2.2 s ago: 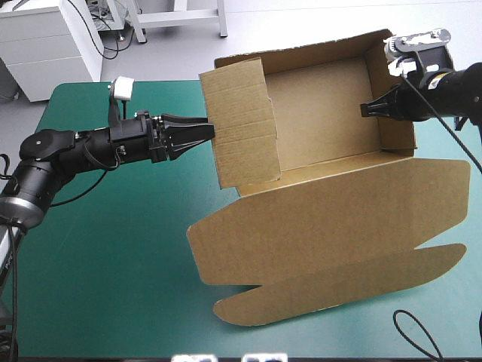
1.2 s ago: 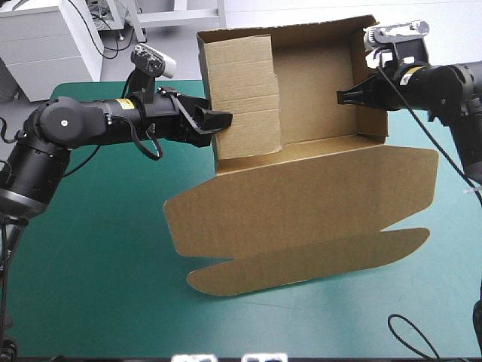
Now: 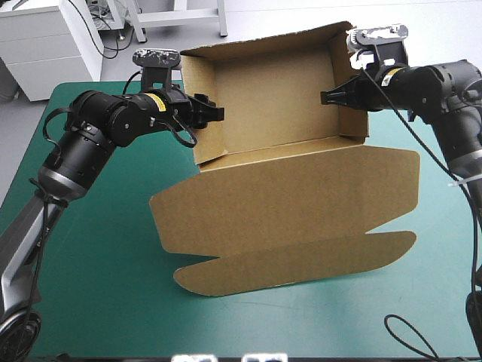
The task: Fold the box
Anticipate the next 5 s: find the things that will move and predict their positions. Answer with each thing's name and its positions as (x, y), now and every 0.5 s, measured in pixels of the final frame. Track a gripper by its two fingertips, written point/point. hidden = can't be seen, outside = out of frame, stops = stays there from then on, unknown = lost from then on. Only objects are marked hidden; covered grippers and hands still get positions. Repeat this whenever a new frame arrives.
brown cardboard box: (285, 164) (274, 181) (275, 214) (275, 235) stops
left gripper: (214, 110)/(198, 109) (201, 119)/(190, 119) (210, 142)/(200, 141) (213, 160)/(204, 159) (214, 165)/(203, 163) (210, 164)/(191, 155) (166, 131)/(163, 113) (115, 174)/(120, 147) (102, 224)/(111, 195) (103, 255)/(113, 225) (105, 282)/(116, 251)
right gripper: (343, 97)/(352, 96) (337, 110)/(346, 109) (331, 140)/(340, 139) (327, 160)/(336, 160) (322, 163)/(336, 163) (313, 162)/(345, 158) (351, 139)/(352, 116) (381, 158)/(376, 130) (391, 211)/(384, 181) (396, 251)/(388, 219) (400, 286)/(391, 252)

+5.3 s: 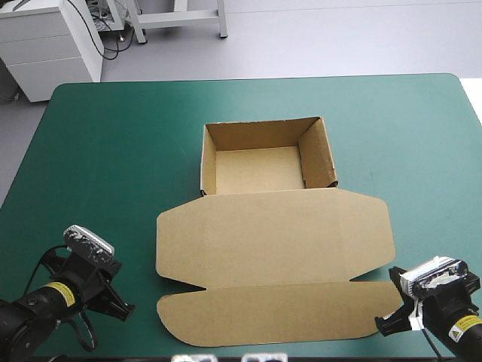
brown cardboard box: (276, 236) (276, 236) (276, 236) (276, 236) (276, 236) (276, 236) (276, 236) (286, 223) (323, 200) (380, 178) (384, 181)
left gripper: (106, 298)/(118, 267) (108, 309)/(120, 279) (109, 314)/(121, 284) (109, 313)/(121, 284) (110, 304)/(122, 275) (111, 298)/(123, 267) (111, 298)/(123, 267) stops
right gripper: (403, 307)/(393, 273) (401, 311)/(390, 277) (400, 312)/(389, 279) (400, 312)/(389, 279) (395, 295)/(387, 263) (355, 196)/(347, 175) (324, 165)/(337, 156) (328, 153)/(342, 150) (371, 140)/(380, 140) (448, 135)/(457, 137) (458, 143)/(474, 147)

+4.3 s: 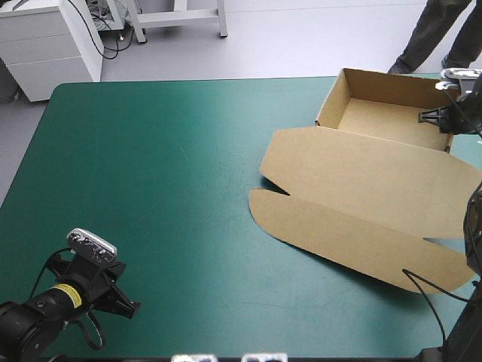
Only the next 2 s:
right gripper: (441, 129)/(450, 130) (460, 145)/(469, 147) (454, 138)/(480, 146) (445, 118)/(475, 126) (405, 138)/(397, 119)

